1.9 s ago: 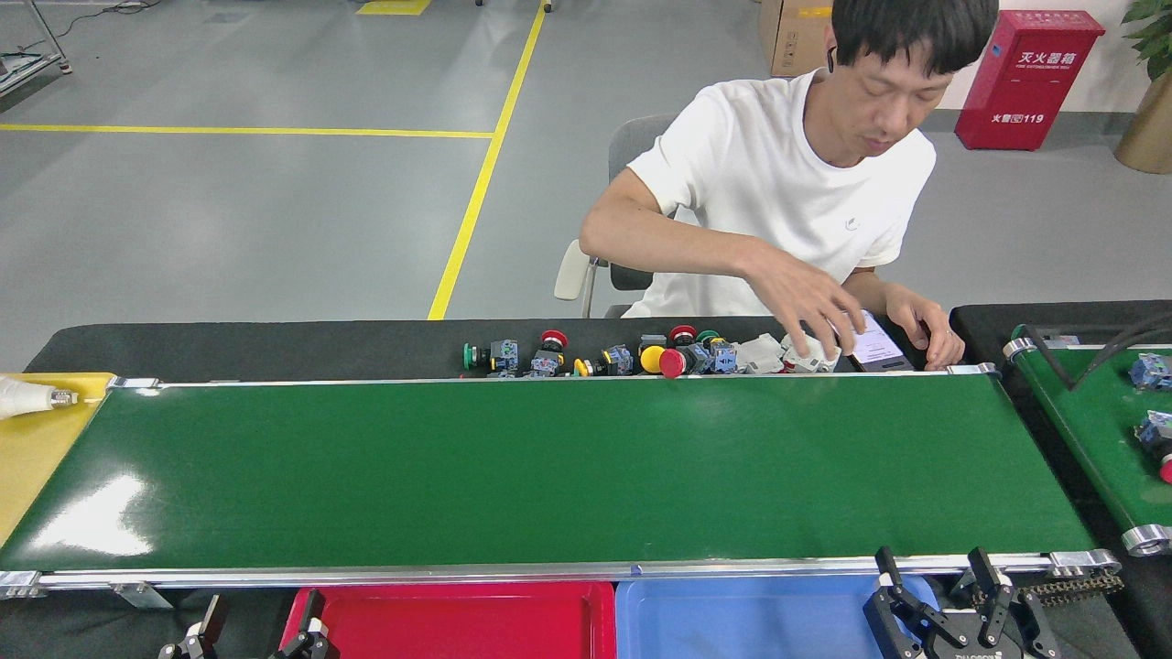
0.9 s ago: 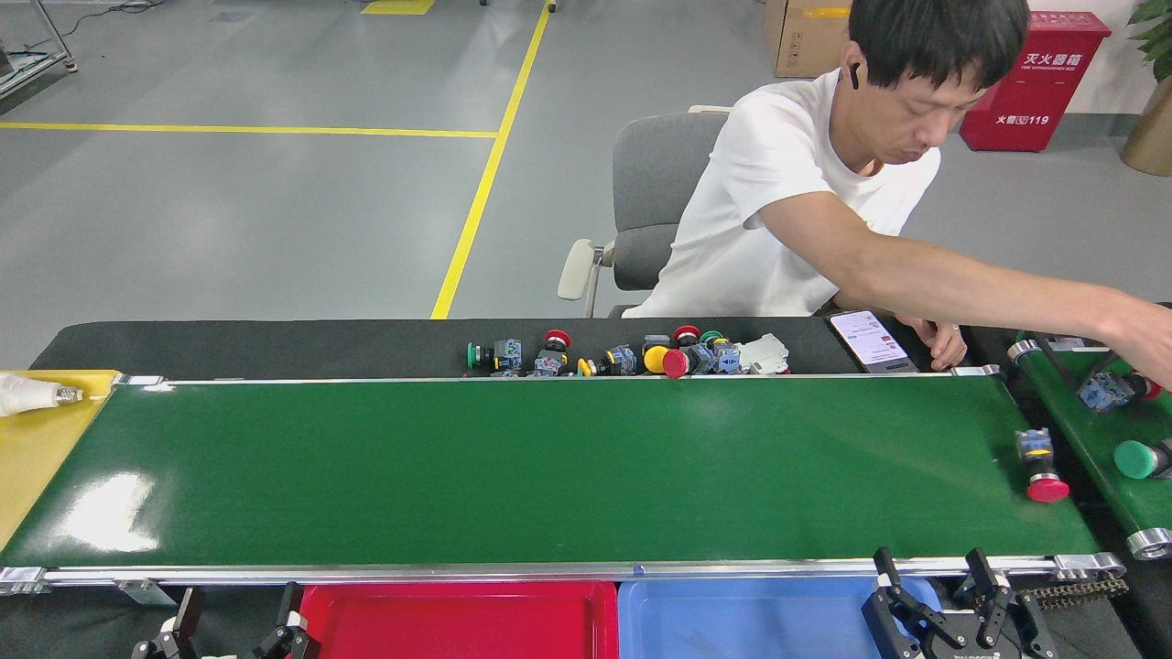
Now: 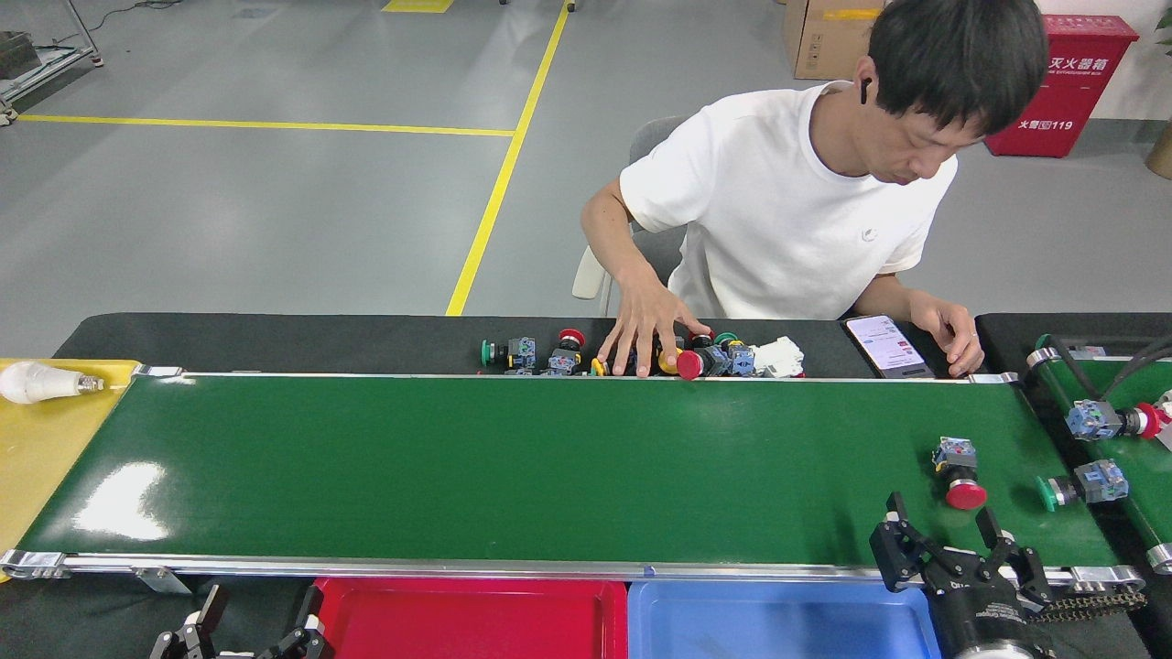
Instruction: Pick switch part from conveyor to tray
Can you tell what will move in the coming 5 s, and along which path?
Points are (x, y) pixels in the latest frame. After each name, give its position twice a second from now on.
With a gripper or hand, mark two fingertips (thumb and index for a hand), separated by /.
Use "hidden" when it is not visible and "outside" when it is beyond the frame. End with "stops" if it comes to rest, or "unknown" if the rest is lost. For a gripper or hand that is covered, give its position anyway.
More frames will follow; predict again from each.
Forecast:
red push-button switch: (958, 474) (920, 475) (884, 448) (737, 484) (536, 654) stops
green push-button switch: (1082, 485) (1045, 498) (1007, 498) (963, 494) (918, 494) (867, 494) (816, 488) (778, 489) (755, 480) (720, 467) (593, 588)
red push-button switch: (1112, 421) (1008, 467) (972, 468) (927, 467) (883, 467) (835, 462) (785, 460) (748, 459) (727, 443) (689, 434) (648, 434)
white circuit breaker: (1166, 417) (1148, 427) (1137, 434) (1115, 437) (1067, 450) (1023, 455) (971, 450) (935, 453) (903, 456) (861, 454) (820, 454)
red push-button switch: (716, 362) (723, 366) (711, 360) (711, 360) (719, 355) (752, 285) (1093, 375) (1136, 428) (1107, 441) (1004, 467) (963, 467)
green push-button switch: (731, 346) (736, 344) (730, 347) (729, 348) (737, 350) (770, 284) hidden (1154, 414) (1142, 423) (1132, 428) (1059, 440)
red push-button switch: (701, 342) (710, 341) hidden hidden hidden hidden hidden hidden hidden (1155, 482) (1080, 512)
red push-button switch: (566, 355) (571, 353) (574, 353) (571, 353) (573, 353) (569, 353) (559, 353) (550, 355) (557, 357) (577, 360) (619, 359)
green push-button switch: (509, 353) (515, 351) (517, 351) (515, 351) (515, 351) (511, 353) (502, 355) (500, 358) (507, 361) (531, 361) (583, 361)
yellow push-button switch: (621, 362) (648, 368) (653, 368) (647, 366) (655, 364) (623, 352) (607, 336) (512, 336) (501, 346) (515, 353) (550, 352)
yellow push-button switch: (668, 355) (674, 353) (679, 351) (687, 346) (688, 347) (653, 332) (634, 326) (549, 326) (552, 348) (569, 342) (591, 339)
green push-button switch: (531, 372) (537, 372) (539, 372) (537, 372) (536, 372) (533, 372) (547, 373) (562, 372) (570, 372) (589, 369) (586, 366)
hand on the left: (707, 331)/(670, 366) (708, 344)/(686, 368) (700, 342)/(679, 372) (698, 337)/(678, 363) (702, 337)/(684, 368) (662, 334)/(643, 353) (645, 324)/(632, 338) (550, 325)/(511, 340) (577, 362)/(525, 373) (590, 350)/(544, 371) (616, 335)/(596, 368)
hand on the right: (945, 346)/(954, 364) (721, 328)/(739, 346) (700, 330)/(713, 349) (694, 340)/(712, 358) (698, 335)/(715, 352) (725, 265)/(743, 303) (1063, 375)/(1081, 381) (1024, 354)/(1069, 368) (772, 323)/(781, 349) (720, 338)/(744, 368) (628, 350)/(639, 368)
robot's left gripper: (231, 591)/(318, 593) (239, 582)/(325, 584) (245, 567)/(331, 571) (244, 578)/(330, 582) (244, 581)/(329, 585) (244, 581)/(330, 585) (237, 596)/(323, 598) (241, 596)/(328, 598) (243, 594)/(328, 596) (243, 592)/(329, 594) (271, 568)/(354, 576)
robot's right gripper: (983, 512)/(900, 498) (939, 485)/(870, 473) (891, 459)/(890, 459) (716, 487)/(714, 488) (614, 607)/outside (774, 431)/(700, 446) (898, 531)/(814, 531) (816, 499)/(738, 499) (763, 465)/(741, 465) (733, 452)/(726, 453) (618, 575)/(560, 619)

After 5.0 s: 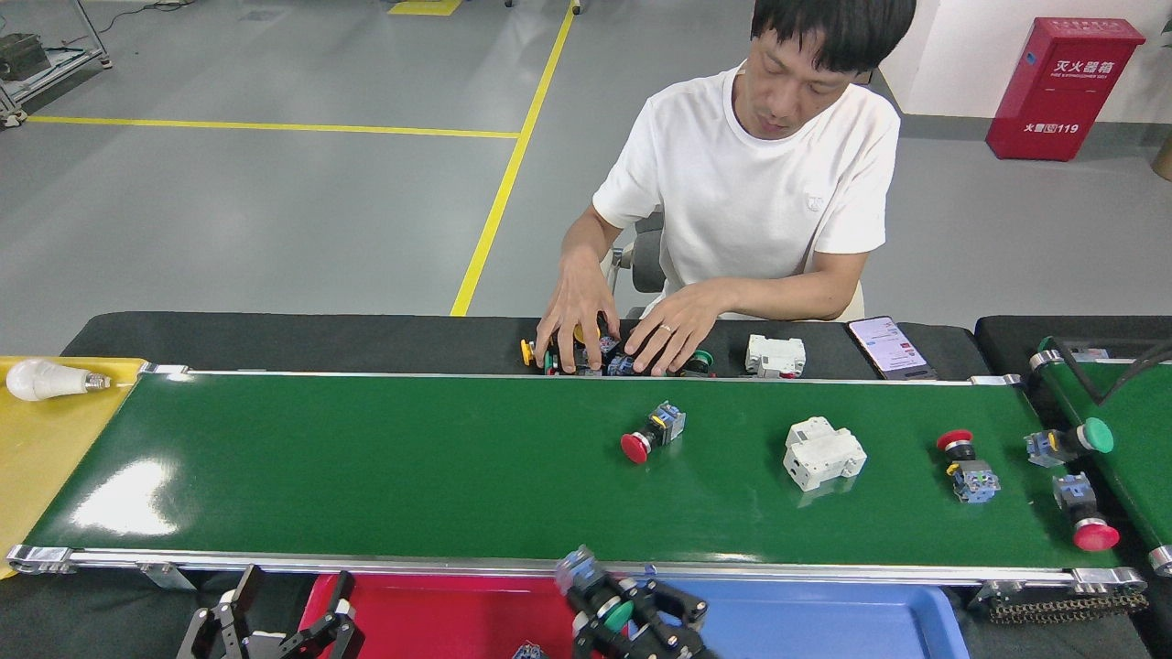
red push-button switch: (652, 434) (613, 431) (564, 431) (517, 431) (499, 424) (464, 459) (436, 563) (438, 634) (439, 634) (429, 637) (427, 637)
white circuit breaker: (824, 454) (784, 451) (732, 448) (681, 447) (641, 446) (611, 446) (585, 446) (555, 444) (517, 443) (467, 443) (426, 442)
red push-button switch: (967, 467) (926, 464) (874, 459) (821, 454) (774, 441) (740, 435) (718, 437) (691, 437) (654, 444) (593, 547) (573, 639)
green push-button switch: (1069, 441) (961, 431) (885, 422) (835, 417) (796, 415) (769, 416) (745, 416) (713, 415) (671, 416) (596, 509) (578, 603)
red push-button switch: (1084, 513) (1044, 511) (989, 504) (934, 497) (891, 495) (859, 501) (835, 509) (805, 512) (769, 512) (731, 514) (683, 513)
red push-button switch: (619, 359) (624, 361) (622, 360) (632, 319) (799, 381) (912, 456) (888, 464) (859, 470) (819, 470) (765, 464) (719, 460)
green push-button switch: (582, 361) (592, 361) (622, 362) (664, 326) (835, 371) (944, 432) (920, 439) (893, 444) (855, 443) (801, 437) (757, 434)
yellow push-button switch: (549, 351) (555, 357) (536, 351) (522, 344) (531, 343) (597, 336) (822, 379) (991, 446) (954, 468) (899, 460) (851, 456)
yellow push-button switch: (590, 339) (599, 337) (584, 336) (566, 334) (567, 338) (630, 324) (868, 361) (1041, 423) (993, 433) (938, 423) (889, 420)
green push-button switch: (586, 366) (589, 367) (577, 365) (562, 357) (567, 355) (633, 334) (879, 362) (1062, 442) (1015, 486) (959, 476) (911, 473)
red push-button switch: hidden hidden hidden hidden hidden hidden hidden hidden (967, 426) (915, 417) (869, 416)
white circuit breaker: (775, 355) (772, 355) (760, 353) (748, 350) (747, 350) (760, 352) (777, 356) (789, 360) (791, 360) (777, 356) (776, 354)
green push-button switch: (698, 364) (700, 364) (694, 363) (684, 361) (683, 361) (695, 363) (711, 365) (723, 367) (724, 367) hidden hidden
hand on the left: (615, 335)/(595, 368) (619, 334)/(603, 367) (600, 335)/(576, 368) (582, 337)/(555, 364) (587, 339)/(572, 361) (647, 311)/(644, 333) (901, 345)/(875, 368) (1087, 403)/(1047, 427) (933, 378)/(916, 399) (742, 337)/(723, 365) (768, 336)/(758, 373)
hand on the right: (628, 350)/(639, 368) (632, 355)/(643, 369) (610, 355)/(617, 372) (621, 312)/(627, 332) (788, 355)/(820, 385) (926, 364)/(954, 389) outside outside (937, 337)/(956, 362) (931, 348)/(952, 375) (896, 318)/(922, 352)
robot's left gripper: (259, 576)/(343, 581) (377, 480)/(450, 510) (467, 453)/(529, 493) (470, 418)/(530, 450) (499, 416)/(526, 429) (491, 416)/(497, 418) (390, 593)/(428, 623) (348, 572)/(422, 607) (263, 550)/(343, 564) (374, 465)/(443, 485) (392, 440)/(458, 456)
robot's right gripper: (622, 558)/(589, 579) (596, 589)/outside (843, 493)/(765, 500) (904, 542)/(820, 543) (806, 470)/(732, 474) (783, 448)/(712, 452) (776, 437)/(706, 440) (729, 426)/(689, 430) (683, 419)/(661, 424) (600, 522)/(575, 541) (590, 548)/(540, 612)

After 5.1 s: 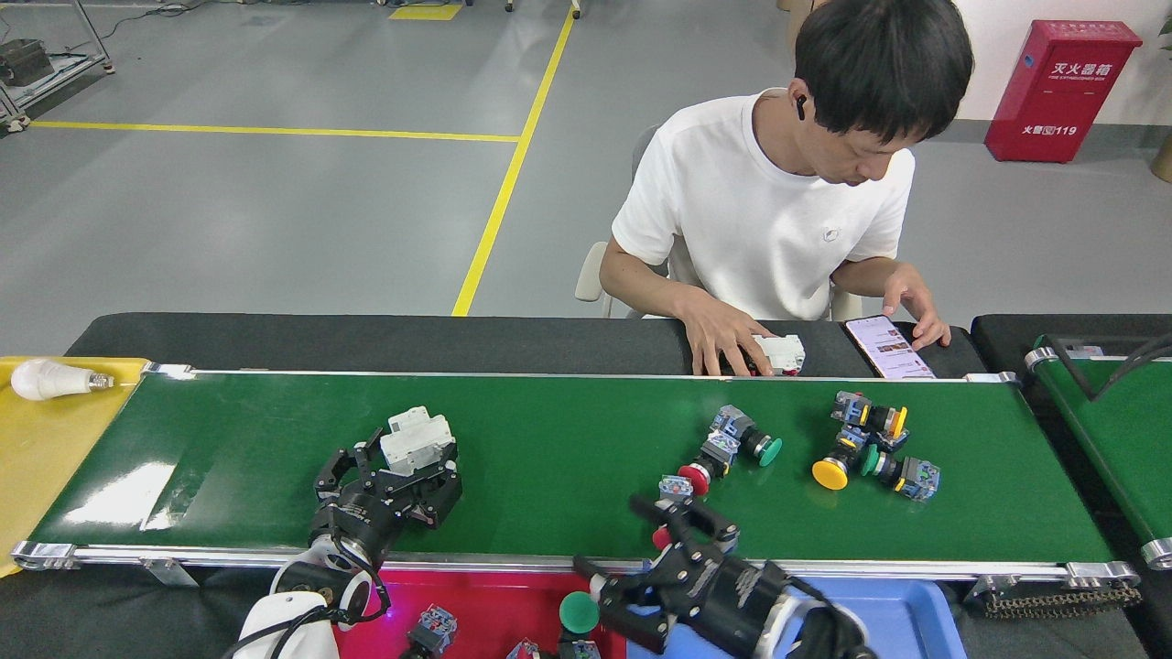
white circuit breaker: (418, 441) (413, 429) (418, 473) (440, 511) (443, 517) (485, 533) (580, 563) (677, 624) (719, 654) stops
red push-button switch: (571, 654) (553, 641) (554, 642) (561, 641) (562, 641) (558, 642) (547, 644) (540, 646) (543, 646) (551, 646) (553, 646)
red push-button switch: (672, 513) (623, 513) (583, 513) (547, 512) (509, 511) (462, 512) (406, 515) (359, 517) (325, 516) (296, 509) (256, 503)
red push-button switch: (709, 459) (664, 460) (625, 461) (592, 459) (556, 459) (512, 461) (459, 464) (413, 465) (381, 464) (354, 458) (319, 455)
green push-button switch: (747, 434) (702, 432) (666, 433) (635, 434) (599, 433) (555, 433) (504, 435) (461, 436) (431, 434) (403, 431) (367, 429)
yellow push-button switch: (841, 456) (794, 452) (757, 455) (725, 454) (702, 446) (751, 459) (866, 498) (890, 517) (795, 538) (589, 585) (448, 617)
yellow push-button switch: (879, 419) (832, 417) (796, 418) (767, 418) (733, 417) (684, 418) (625, 420) (581, 422) (549, 422) (521, 420) (485, 419)
green push-button switch: (901, 472) (854, 469) (817, 470) (790, 471) (764, 468) (721, 467) (665, 464) (619, 464) (585, 465) (556, 463) (518, 462)
red push-button switch: (859, 416) (812, 412) (777, 413) (750, 413) (727, 413) (693, 413) (641, 412) (599, 413) (568, 413) (541, 411) (506, 411)
white circuit breaker: (776, 353) (773, 348) (827, 338) (923, 379) (949, 445) (904, 442) (851, 436) (806, 434) (775, 436) (746, 438) (708, 439)
red push-button switch: hidden hidden hidden (787, 357) (921, 376) (1036, 433) (985, 447) (941, 452) (910, 456) (883, 461) (845, 463)
green push-button switch: hidden hidden hidden hidden (886, 376) (1012, 427) (1001, 439) (977, 441) (951, 443) (926, 448) (889, 449)
hand on the left: (776, 337)/(769, 373) (777, 327)/(773, 366) (774, 337)/(767, 369) (780, 357)/(761, 367) (903, 382)/(889, 395) (1042, 431)/(1027, 448) (1059, 444)/(1051, 464) (955, 374)/(956, 404) (900, 335)/(908, 370) (895, 341)/(903, 372) (882, 343)/(889, 368)
hand on the right: (888, 309)/(916, 346) (869, 290)/(893, 321) (829, 308)/(854, 336) (916, 320)/(950, 346) (954, 339)/(985, 364) outside outside outside outside outside outside
robot's left gripper: (396, 436)/(452, 449) (408, 442)/(412, 443) (401, 479)/(406, 480) (435, 527)/(440, 529) (432, 531)/(437, 533) (428, 546)/(432, 548) (527, 545)/(531, 550) (661, 630)/outside (521, 532)/(586, 591) (226, 573)/(308, 583) (212, 516)/(292, 515)
robot's right gripper: (627, 513)/(575, 570) (865, 470)/(791, 482) (848, 510)/(768, 511) (751, 456)/(681, 457) (688, 439)/(686, 439) (751, 461)/(749, 462) (891, 502)/(888, 503) (896, 507)/(893, 508) (818, 519)/(815, 521) (565, 576)/(516, 647) (585, 504)/(523, 554)

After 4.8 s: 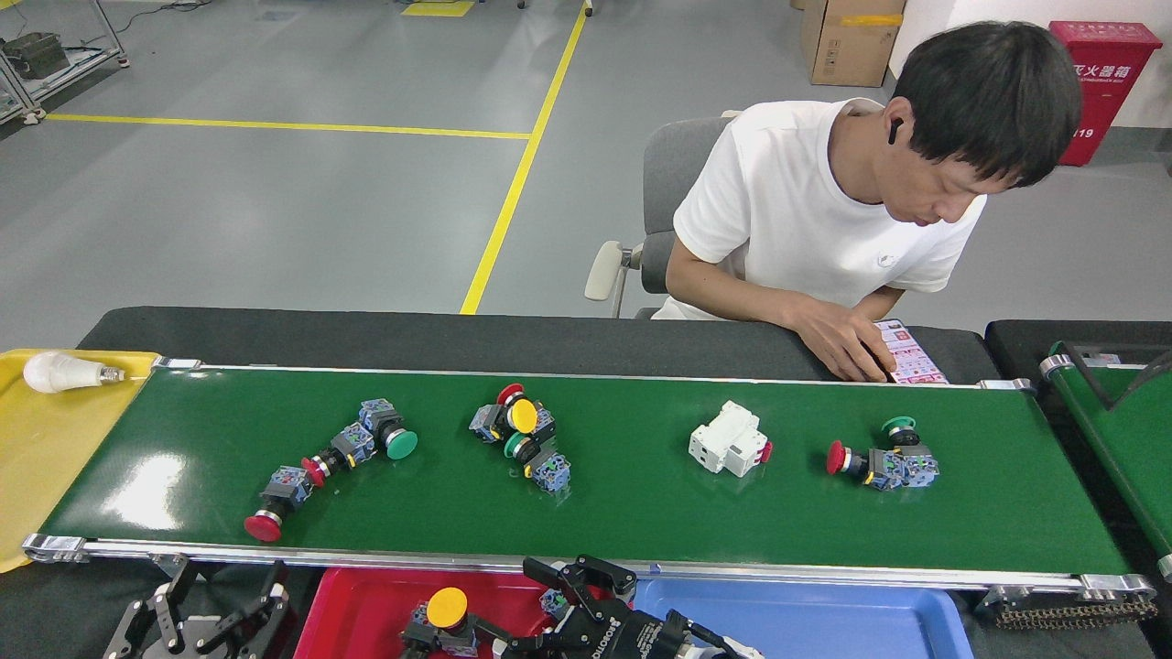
red push-button switch: (421, 637) (408, 633) (401, 636) (409, 634) (419, 636) (419, 637) (419, 632) (416, 630) (407, 632) (395, 634) (390, 635)
white circuit breaker: (731, 655) (721, 655) (716, 652) (721, 654) (732, 655) (736, 655) (734, 654) (731, 654) (723, 653) (709, 650) (706, 651)
red push-button switch: (278, 503) (227, 503) (213, 489) (237, 504) (398, 584) (471, 604) (469, 605) (465, 606) (457, 607) (445, 609) (439, 612)
red push-button switch: (339, 454) (293, 456) (283, 447) (272, 437) (256, 425) (230, 419) (190, 420) (147, 422) (92, 437) (36, 465) (18, 476)
green push-button switch: (386, 428) (342, 430) (318, 416) (300, 401) (285, 390) (259, 386) (220, 386) (181, 387) (129, 399) (73, 422) (54, 430)
yellow push-button switch: (449, 617) (447, 617) (440, 620) (446, 618) (483, 618) (519, 640) (522, 642) (515, 642) (497, 641) (485, 644) (480, 646)
yellow push-button switch: (505, 419) (457, 419) (407, 422) (379, 419) (361, 410) (331, 406) (291, 406) (250, 404) (207, 399) (163, 405) (123, 418)
green push-button switch: (538, 461) (490, 463) (439, 465) (410, 461) (388, 454) (356, 449) (314, 449) (269, 446) (232, 437) (222, 424) (239, 453)
red push-button switch: (526, 410) (479, 412) (432, 413) (406, 411) (387, 404) (358, 401) (319, 400) (281, 398) (248, 391) (211, 385) (166, 389)
white circuit breaker: (729, 439) (680, 437) (631, 436) (601, 434) (577, 432) (545, 430) (504, 429) (461, 428) (413, 430) (359, 434) (313, 439)
red push-button switch: (866, 465) (815, 461) (765, 457) (734, 454) (709, 448) (673, 443) (571, 557) (514, 635) (518, 650) hidden hidden
green push-button switch: (910, 450) (859, 447) (809, 442) (780, 444) (766, 432) (736, 423) (693, 423) (650, 421) (602, 418) (550, 418) (507, 421)
hand on the left: (886, 344)/(894, 372) (875, 342)/(882, 362) (864, 341)/(871, 360) (874, 343)/(882, 364) (895, 347)/(903, 370) (903, 350)/(910, 373) (898, 349)/(906, 371) (892, 346)/(899, 368) (877, 343)/(885, 362) (858, 341)/(867, 360) (854, 341)/(864, 362)
robot's left gripper: (201, 568)/(285, 569) (203, 497)/(281, 497) (217, 477)/(223, 477) (257, 472)/(260, 472) (429, 574)/(450, 593) (383, 553)/(448, 599) (187, 582)/(266, 588) (239, 483)/(315, 489) (229, 449)/(288, 446) (231, 437)/(233, 437) (226, 458)/(228, 458)
robot's right gripper: (539, 566)/(486, 634) (703, 480)/(626, 503) (850, 529)/(769, 539) (766, 475)/(691, 480) (748, 446)/(677, 447) (685, 430)/(663, 433) (621, 500)/(590, 516) (524, 588)/outside (661, 486)/(597, 530) (852, 476)/(779, 493) (945, 512)/(868, 519)

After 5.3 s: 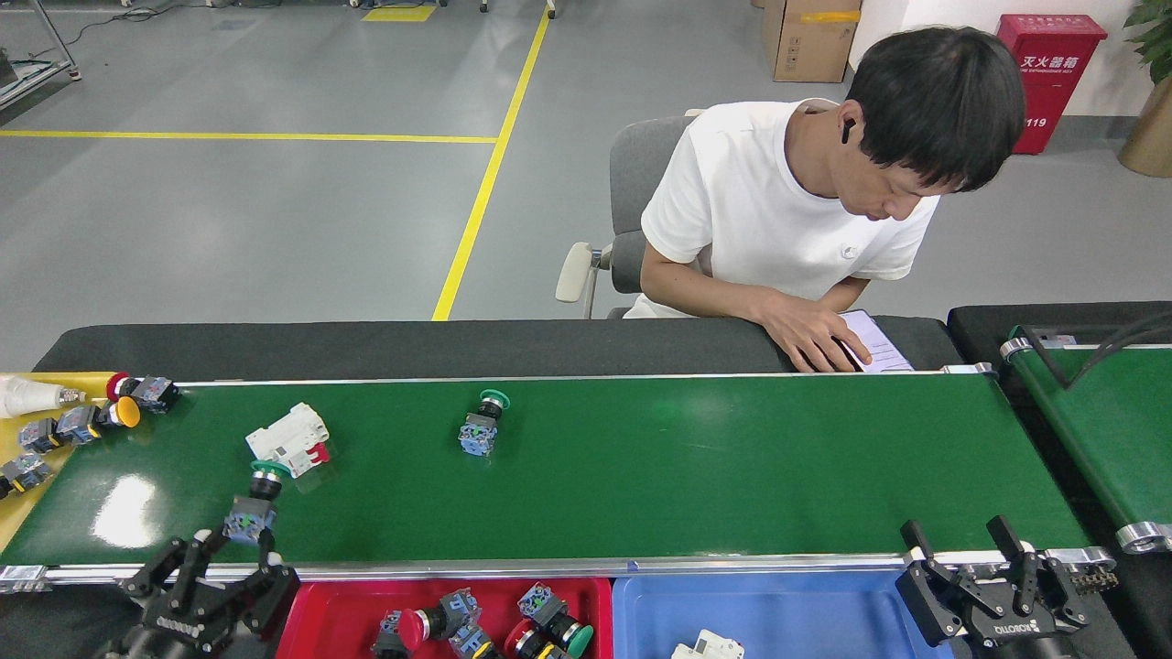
red push-button switch: (390, 635) (392, 639) (395, 639) (394, 639) (362, 650) (337, 656) (331, 657) (361, 649) hidden (400, 637) (397, 637)
white circuit breaker: (707, 652) (711, 652) (714, 652) (713, 652) (680, 649) (656, 645) (650, 644) (679, 646) (719, 652) stops
red push-button switch: (537, 644) (538, 646) (540, 646) (539, 646) (507, 652) (480, 655) (474, 655) (507, 652) (545, 646) stops
green push-button switch: (553, 619) (557, 619) (558, 620) (557, 621) (526, 625) (501, 629) (494, 630) (525, 623) (565, 619) stops
red push-button switch: (439, 613) (441, 615) (441, 617) (440, 617) (405, 631) (377, 643) (370, 644) (403, 632) (444, 617) stops
green push-button switch: (49, 432) (62, 425) (44, 422) (37, 423) hidden hidden hidden hidden (48, 413) stops
yellow push-button switch: (99, 419) (44, 430) (38, 430) (31, 435) hidden hidden hidden hidden (11, 427) stops
green push-button switch: (255, 502) (422, 606) (455, 611) (458, 613) (423, 623) (395, 633) (386, 635) (423, 623) (464, 610) stops
red push-button switch: (143, 390) (111, 390) (86, 401) (78, 412) (19, 446) hidden hidden (9, 454) (82, 411) stops
white circuit breaker: (289, 441) (252, 441) (214, 441) (175, 441) (74, 477) (11, 516) hidden hidden (38, 466) stops
green push-button switch: (483, 423) (446, 423) (410, 423) (369, 424) (282, 445) (200, 471) (150, 480) (228, 542) (392, 629) (347, 625) (339, 621)
hand on the left: (857, 341)/(870, 361) (857, 342)/(866, 364) (860, 342)/(869, 364) (867, 332)/(868, 352) (817, 314)/(813, 331) (767, 315)/(768, 333) (755, 317)/(756, 337) (813, 339)/(806, 356) (890, 362)/(872, 374) (883, 359)/(875, 375) (876, 346)/(873, 365)
robot's left gripper: (264, 522)/(267, 523) (402, 605)/(436, 640) (341, 604)/(410, 657) (180, 600)/(261, 613) (210, 495)/(285, 497) (153, 493)/(226, 488) (160, 480)/(163, 480) (236, 536)/(241, 537) (419, 621)/(440, 640) (307, 595)/(384, 628) (198, 605)/(282, 608)
robot's right gripper: (997, 521)/(916, 525) (1016, 529)/(933, 528) (987, 535)/(900, 540) (988, 531)/(900, 533) (950, 510)/(866, 517) (878, 484)/(801, 502) (868, 484)/(792, 503) (887, 493)/(810, 509) (946, 532)/(864, 540) stops

